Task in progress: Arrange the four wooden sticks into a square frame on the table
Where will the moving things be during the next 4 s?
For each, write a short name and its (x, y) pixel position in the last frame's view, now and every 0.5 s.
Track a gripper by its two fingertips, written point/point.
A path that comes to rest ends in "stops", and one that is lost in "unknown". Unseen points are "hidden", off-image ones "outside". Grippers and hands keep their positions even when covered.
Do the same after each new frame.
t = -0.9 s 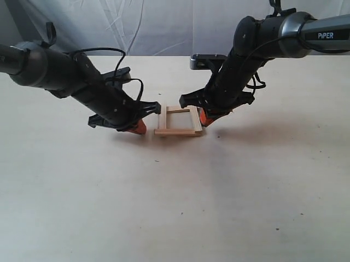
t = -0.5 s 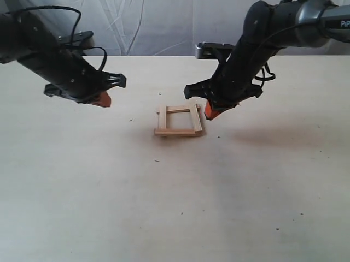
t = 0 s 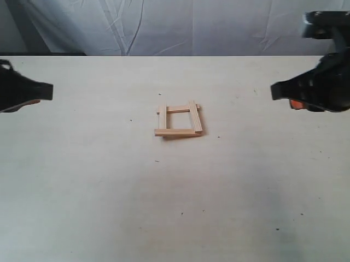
robot's left gripper: (42, 98)/(42, 98) (16, 122)/(17, 122) (15, 120)/(16, 120) (15, 120)/(16, 120) (15, 119)/(16, 119) (8, 117)/(8, 117) outside stops
robot's right gripper: (294, 103)/(294, 103) outside outside outside outside stops

